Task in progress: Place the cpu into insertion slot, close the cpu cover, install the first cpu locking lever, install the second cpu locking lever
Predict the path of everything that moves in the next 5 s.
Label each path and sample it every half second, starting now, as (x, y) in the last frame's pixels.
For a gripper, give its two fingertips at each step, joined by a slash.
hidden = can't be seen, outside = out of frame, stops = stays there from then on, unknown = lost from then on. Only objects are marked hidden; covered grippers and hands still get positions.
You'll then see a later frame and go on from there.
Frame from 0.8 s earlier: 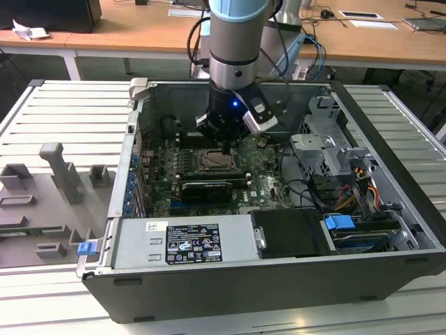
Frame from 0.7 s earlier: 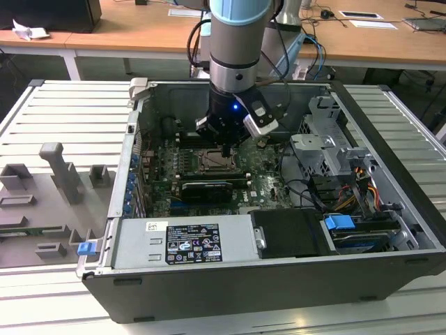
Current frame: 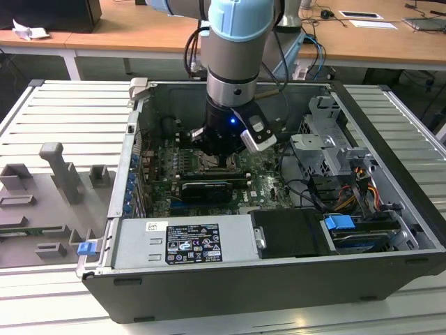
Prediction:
gripper: (223, 167)/(223, 167) (213, 168)/(213, 168) (211, 171)/(211, 171) (209, 171)/(208, 171) (204, 170)/(204, 170) (201, 172)/(201, 172) (201, 173)/(200, 173) (200, 173)/(199, 173) (199, 173)/(199, 173) (199, 173)/(198, 173) (199, 169)/(198, 169)

